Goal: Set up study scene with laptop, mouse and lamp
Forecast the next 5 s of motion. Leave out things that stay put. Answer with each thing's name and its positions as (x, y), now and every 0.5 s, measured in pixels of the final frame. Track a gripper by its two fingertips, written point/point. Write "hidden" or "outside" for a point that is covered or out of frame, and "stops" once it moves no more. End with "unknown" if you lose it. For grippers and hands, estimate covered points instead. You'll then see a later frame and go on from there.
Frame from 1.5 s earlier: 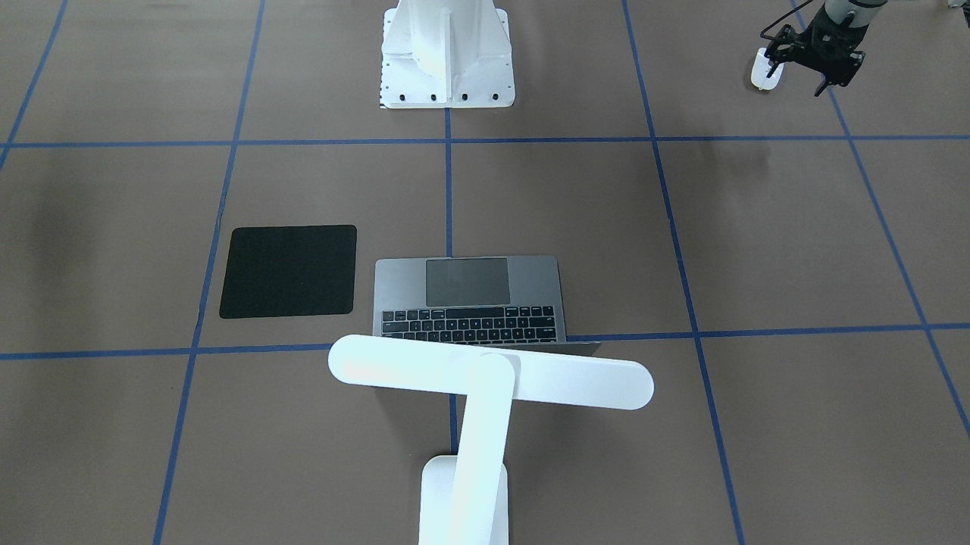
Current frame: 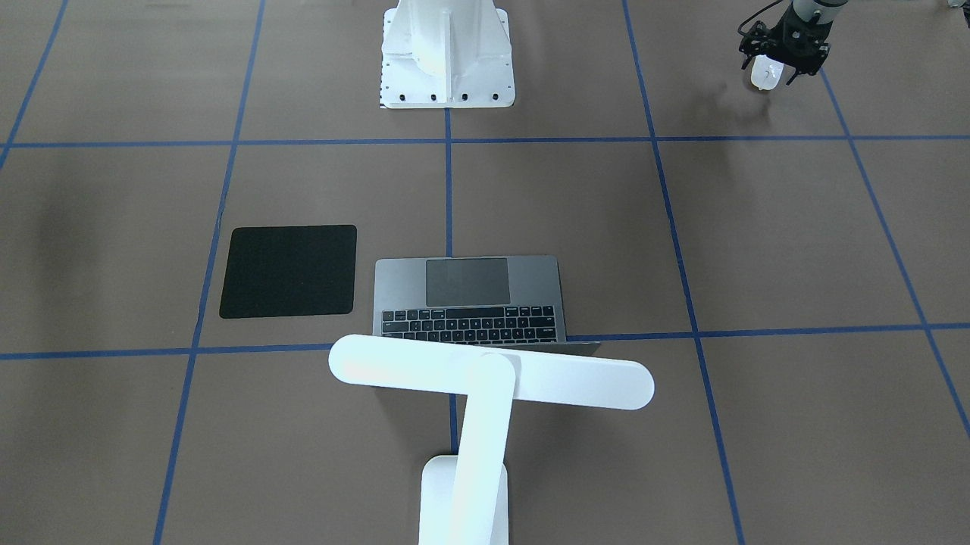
white computer mouse: (767, 68) (767, 68) (767, 68) (767, 68) (767, 68) (767, 68) (755, 69) (736, 71) (717, 73) (697, 81) (675, 92)
robot's left gripper: (785, 84)/(744, 69) (794, 80)/(753, 66) (793, 77)/(752, 63) (790, 77)/(750, 63) (786, 77)/(748, 64) (777, 76)/(751, 67) (772, 74)/(747, 65) (754, 74)/(729, 65) (721, 81)/(697, 70) (704, 89)/(681, 79) (682, 102)/(659, 89)

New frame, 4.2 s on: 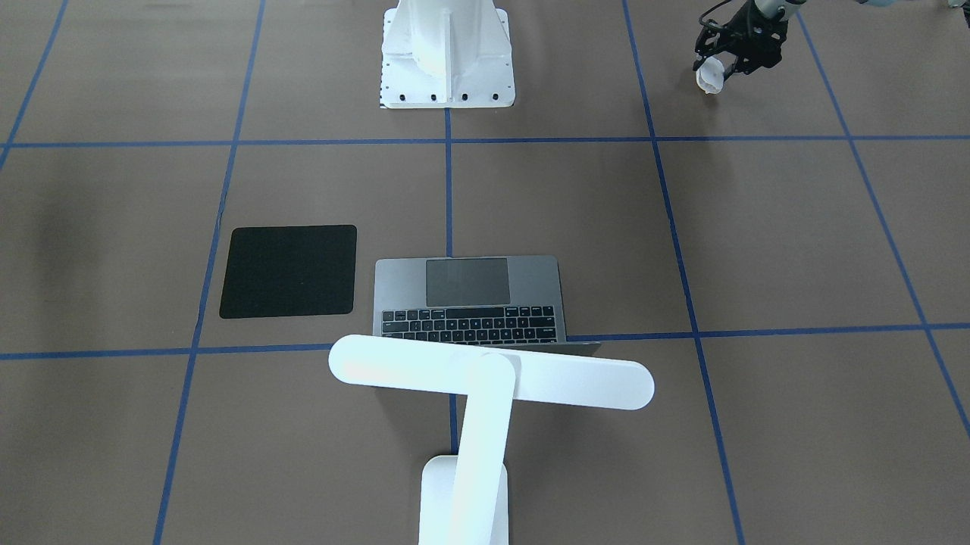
white computer mouse: (711, 74) (689, 85) (667, 95) (625, 104) (579, 112) (530, 123) (468, 143) (429, 166) (392, 191) (344, 222) (297, 253)
robot's left gripper: (715, 83)/(691, 73) (696, 94)/(672, 82) (675, 105)/(652, 92) (642, 116)/(620, 103) (604, 124)/(580, 110) (540, 131)/(515, 117) (477, 151)/(450, 137) (451, 177)/(421, 164) (409, 198)/(378, 186) (353, 233)/(318, 226) (317, 256)/(280, 253)

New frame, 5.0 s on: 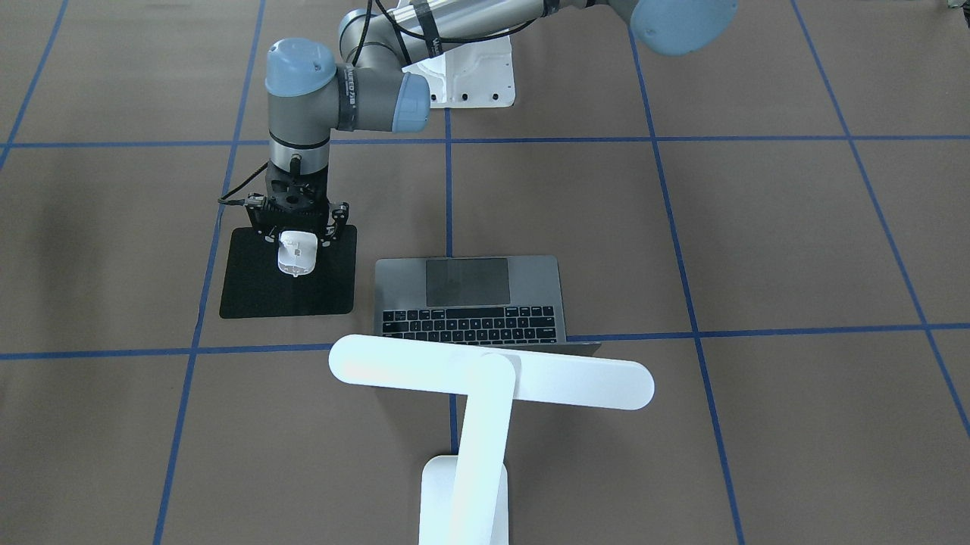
robot's left gripper: (317, 256)/(281, 252) (308, 261)/(271, 261) (315, 263)/(279, 266) (309, 259)/(273, 261) (312, 258)/(275, 259) (317, 257)/(279, 260) (321, 252)/(266, 254) (314, 253)/(255, 255) (391, 276)/(332, 276) (538, 296)/(482, 291) (705, 291)/(649, 280)
robot's right gripper: outside (1, 266)/outside (1, 266)/outside (3, 265)/outside (3, 266)/outside (3, 267)/outside (4, 269)/outside (5, 274)/outside (4, 281)/outside outside outside

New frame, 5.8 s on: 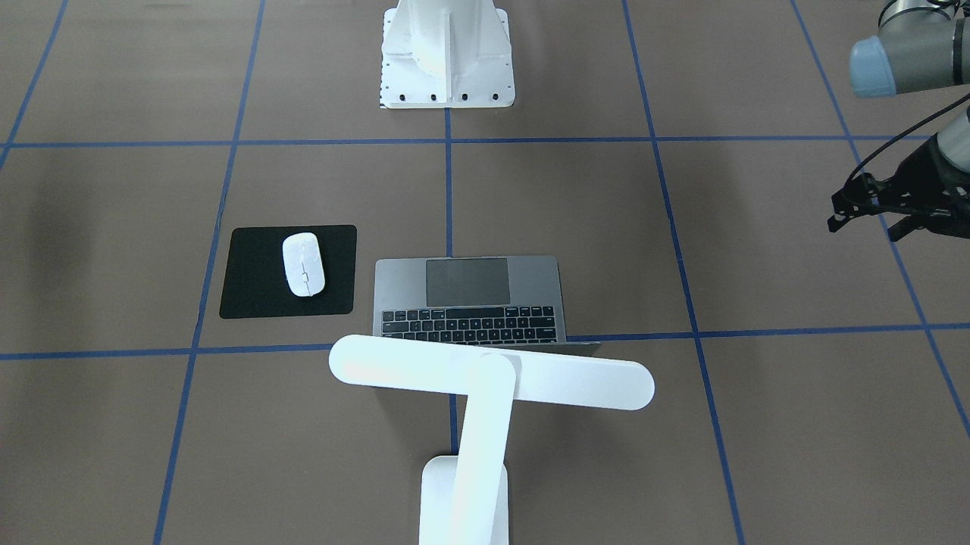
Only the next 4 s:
robot's left gripper: (907, 232)/(850, 223) (948, 225)/(891, 222) outside/(926, 223) outside/(957, 214) outside stops

